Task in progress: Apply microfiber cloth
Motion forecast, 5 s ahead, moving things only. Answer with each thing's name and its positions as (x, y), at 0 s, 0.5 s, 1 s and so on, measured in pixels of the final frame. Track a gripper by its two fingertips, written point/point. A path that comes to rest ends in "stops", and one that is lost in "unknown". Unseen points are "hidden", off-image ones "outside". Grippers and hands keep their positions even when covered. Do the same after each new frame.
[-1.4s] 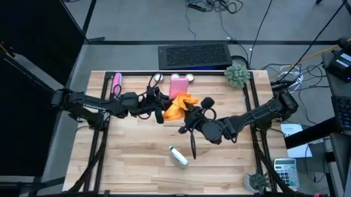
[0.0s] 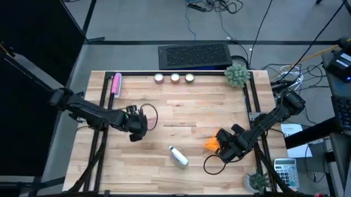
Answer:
left gripper: (146, 130)/(145, 119) (148, 134)/(146, 123) (148, 135)/(147, 123) (148, 136)/(147, 123) (147, 135)/(146, 122) (148, 127)/(147, 117) (151, 112)/(151, 108) (155, 105)/(155, 104) (155, 103)/(155, 102) (156, 100)/(156, 99) (158, 101)/(158, 100)
right gripper: (215, 142)/(217, 140) (215, 142)/(217, 140) (215, 141)/(217, 138) (214, 141)/(217, 137) (213, 144)/(218, 134) (210, 136)/(214, 127) (209, 121)/(209, 117) (212, 114)/(212, 113) (217, 111)/(217, 109) (225, 108)/(225, 107) (220, 112)/(220, 111)

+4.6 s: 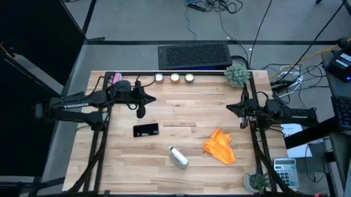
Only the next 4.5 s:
left gripper: (156, 100)/(156, 99) (157, 102)/(157, 101) (149, 107)/(149, 106) (140, 113)/(140, 112) stops
right gripper: (226, 107)/(226, 106) (220, 112)/(220, 111) stops

